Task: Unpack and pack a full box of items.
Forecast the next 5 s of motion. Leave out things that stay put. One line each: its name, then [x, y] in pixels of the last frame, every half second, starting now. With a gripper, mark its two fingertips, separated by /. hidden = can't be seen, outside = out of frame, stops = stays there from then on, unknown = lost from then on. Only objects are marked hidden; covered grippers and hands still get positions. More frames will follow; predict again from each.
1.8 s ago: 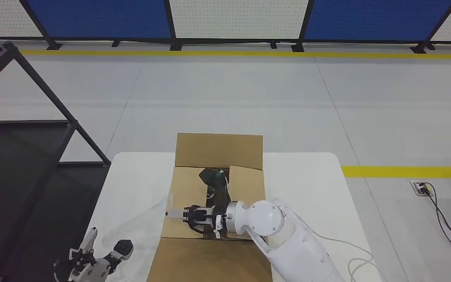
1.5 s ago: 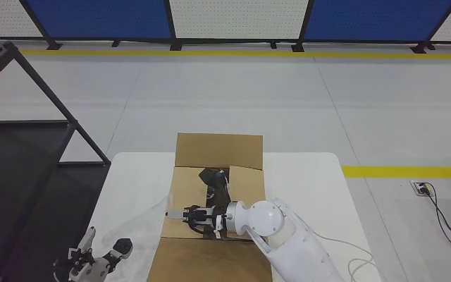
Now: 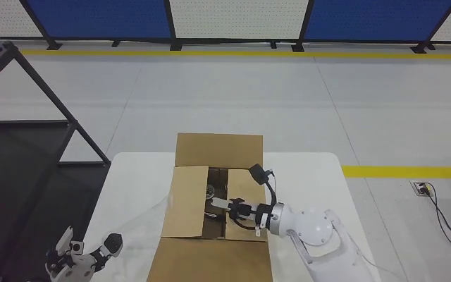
robot's left gripper: [122, 237]/[66, 229] [122, 237]/[66, 229] [122, 237]/[66, 229] [122, 237]/[66, 229] [122, 237]/[66, 229] [122, 237]/[66, 229] [123, 236]/[69, 227] [134, 221]/[97, 208] [113, 198]/[81, 179] [118, 197]/[92, 177] [143, 171]/[133, 149]
robot's right gripper: [212, 199]/[232, 208] [240, 254]/[249, 233] outside/[289, 266] outside/[257, 280] outside/[239, 252] [214, 213]/[228, 208] [210, 200]/[228, 204] [210, 209]/[229, 213] [208, 225]/[227, 222] [206, 228]/[226, 223] [208, 243]/[228, 233]

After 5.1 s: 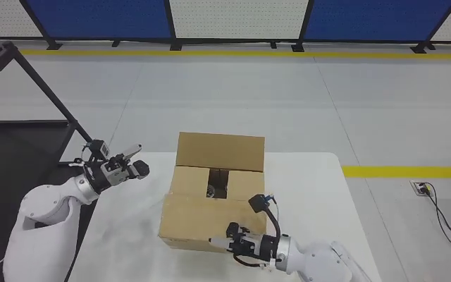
brown cardboard box: [215, 199] [215, 199] [215, 199] [215, 199] [215, 199] [215, 199] [215, 199] [216, 202] [216, 207] stops
clear packing tape strip: [135, 222] [135, 222] [135, 222] [135, 222] [135, 222] [135, 222] [135, 221] [137, 217] [138, 214] stops
robot's left gripper: [147, 167]/[138, 145] [146, 161]/[142, 137] [147, 161]/[143, 138] [158, 152]/[168, 135] [169, 145]/[181, 135] [173, 145]/[188, 136] [177, 144]/[187, 134] [181, 144]/[187, 139] [184, 154]/[186, 152] [182, 175]/[184, 173] [182, 178]/[185, 177]
robot's right gripper: [210, 240]/[229, 231] [214, 218]/[233, 217] [214, 217]/[233, 217] [216, 217]/[234, 220] [212, 218]/[230, 220] [213, 218]/[232, 220] [214, 220]/[234, 222] [220, 207]/[237, 217] [229, 199]/[245, 213] [232, 188]/[248, 204] [234, 184]/[251, 202]

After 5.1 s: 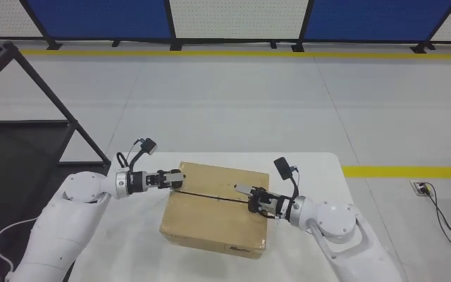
robot's left gripper: [181, 178]/[184, 176] [158, 159]/[138, 149] [144, 159]/[110, 147] [147, 159]/[110, 147] [148, 159]/[111, 147] [149, 159]/[112, 147] [149, 159]/[112, 147] [126, 168]/[85, 164] [121, 212]/[78, 206] [126, 221]/[89, 210] [134, 241]/[114, 219]

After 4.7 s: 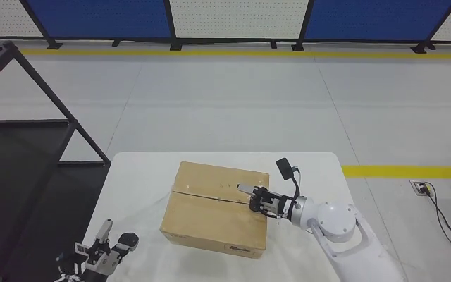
clear packing tape strip: [138, 213] [138, 213] [138, 211] [136, 205] [135, 199] [136, 195] [137, 196] [138, 197] [136, 194] [136, 200] [139, 203]
robot's left gripper: [133, 236]/[107, 221] [135, 236]/[115, 212] [135, 220]/[115, 196] [137, 206]/[117, 184] [124, 193]/[96, 176] [142, 189]/[121, 169] [149, 193]/[133, 170] [147, 193]/[129, 170] [136, 181]/[102, 169] [138, 198]/[109, 185] [157, 206]/[136, 188]

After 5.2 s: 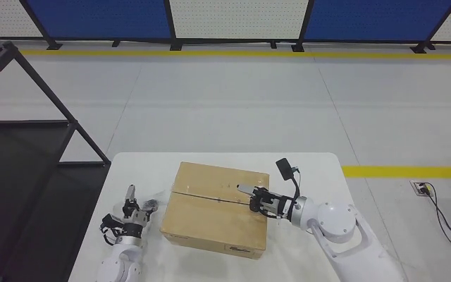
clear packing tape strip: [140, 203] [135, 196] [133, 190] [132, 180] [139, 170] [149, 168] [161, 168] [172, 166] [185, 168] [197, 174] [202, 188]
robot's left gripper: [153, 202]/[130, 186] [137, 188]/[104, 176] [122, 182]/[80, 175] [127, 167]/[81, 160] [150, 161]/[107, 152] [168, 161]/[130, 152] [185, 162]/[155, 150] [198, 166]/[172, 154] [206, 170]/[183, 157] [215, 172]/[196, 157] [226, 179]/[210, 165]
robot's right gripper: [238, 184]/[253, 202] [238, 184]/[253, 202] [238, 184]/[253, 202] [238, 184]/[253, 202] [238, 184]/[253, 202] [238, 184]/[253, 202] [238, 184]/[253, 202] [238, 184]/[253, 202] [240, 184]/[255, 202] [249, 185]/[261, 203] [249, 185]/[261, 204]

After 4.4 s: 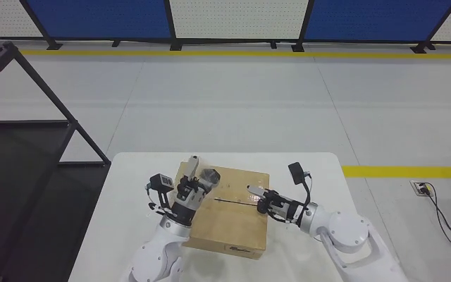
clear packing tape strip: [196, 171] [201, 185] [206, 199] [211, 212] stops
robot's left gripper: [213, 172]/[193, 157] [224, 177]/[207, 163] [226, 180]/[210, 167] [217, 176]/[195, 164] [160, 188]/[127, 185] [128, 194]/[87, 192] [130, 193]/[89, 190] [136, 192]/[96, 188] [142, 190]/[104, 185] stops
robot's right gripper: [248, 185]/[261, 203] [249, 186]/[261, 204] [248, 185]/[260, 203] [249, 184]/[261, 202] [246, 188]/[260, 204] [240, 198]/[256, 206] [238, 211]/[256, 210] [229, 243]/[252, 224] [220, 278]/[253, 229] [218, 277]/[253, 228] outside/[229, 240]

